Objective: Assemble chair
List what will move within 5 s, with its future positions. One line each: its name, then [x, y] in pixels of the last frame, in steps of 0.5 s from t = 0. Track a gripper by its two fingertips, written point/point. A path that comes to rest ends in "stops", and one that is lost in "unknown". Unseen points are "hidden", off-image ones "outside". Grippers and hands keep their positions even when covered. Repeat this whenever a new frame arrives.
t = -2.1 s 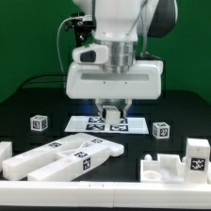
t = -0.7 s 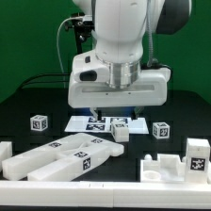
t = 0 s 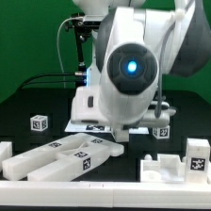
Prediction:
white chair leg: [120, 132] [120, 132] [119, 131] [120, 119] [117, 110] [129, 108] [144, 112] [145, 111] [148, 122] [152, 135] [155, 145]
gripper: [103, 124]/[131, 125] [103, 128]/[132, 131] [109, 131]/[128, 133] [114, 120]/[127, 121] [106, 109]/[120, 109] [129, 97]/[145, 98] [133, 101]/[149, 101] [136, 96]/[155, 95] [137, 106]/[156, 106] [142, 113]/[162, 113] [147, 130]/[166, 131]

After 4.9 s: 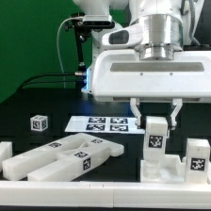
white chair leg: [155, 145] [155, 147] [154, 149] [152, 153] [149, 158] [148, 158] [148, 158] [147, 158] [153, 159] [155, 160] [157, 160]
white chair seat with attached leg: [178, 169] [178, 169] [177, 169] [175, 168] [173, 168] [173, 168] [173, 168] [174, 168] [177, 169] stops
gripper: [147, 128]/[166, 128] [148, 133]/[167, 134] [146, 130]/[165, 131] [145, 139]/[163, 140] [141, 142]/[163, 144] [123, 139]/[165, 141] [124, 141]/[166, 142] [136, 142]/[154, 143] [152, 144]/[163, 149] [154, 144]/[161, 149] [139, 142]/[176, 149]

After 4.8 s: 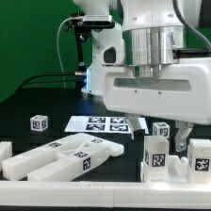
gripper: [142, 142]/[175, 149] [135, 144]/[177, 148] [144, 146]/[167, 149] [145, 147]/[158, 152] [147, 146]/[148, 152] [143, 139]/[169, 151] [136, 143]/[178, 147] [147, 145]/[171, 149] [152, 144]/[161, 150] [158, 144]/[160, 151] [145, 142]/[173, 154]

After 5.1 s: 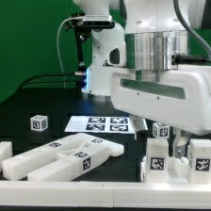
gripper: [144, 142]/[174, 154] [137, 148]/[179, 153] [148, 149]/[166, 153] [153, 148]/[158, 154] [156, 148]/[156, 155] [159, 124]/[165, 135] [159, 124]/[172, 134] [149, 127]/[184, 132] [138, 128]/[181, 129] [121, 133]/[163, 132] [117, 131]/[157, 131]

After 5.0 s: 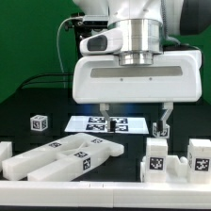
white chair leg: [157, 162] [157, 162] [157, 162] [156, 161] [152, 155] [145, 144] [138, 133] [151, 133] [156, 137] [159, 148] [145, 147]
white chair seat with attached leg: [178, 170] [178, 170] [178, 170] [176, 170] [172, 163] [166, 152] [161, 141] [172, 134] [174, 128] [177, 134] [165, 134]
gripper: [117, 131]/[157, 131] [115, 153]/[155, 157] [118, 165]/[157, 169] [124, 172]/[160, 176] [141, 174]/[144, 174] [137, 170]/[139, 170] [121, 142]/[122, 143] [139, 131]/[141, 131] [136, 121]/[138, 120] [142, 128]/[144, 128] [135, 124]/[136, 124]

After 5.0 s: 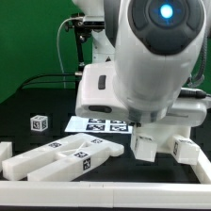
white chair leg: [145, 147] [151, 159] [153, 168] [149, 169] [139, 166] [137, 166] stops
white chair seat with attached leg: [165, 134] [169, 144] [172, 154] [171, 153] [167, 149] stops
gripper: [135, 124]/[136, 124] [139, 133]/[141, 133] [139, 145]/[141, 146] [140, 144]/[146, 145] [126, 133]/[163, 134] [101, 127]/[144, 126] [57, 141]/[101, 143] [48, 149]/[89, 152] [51, 153]/[87, 157] [51, 161]/[80, 168] [60, 169]/[89, 177]

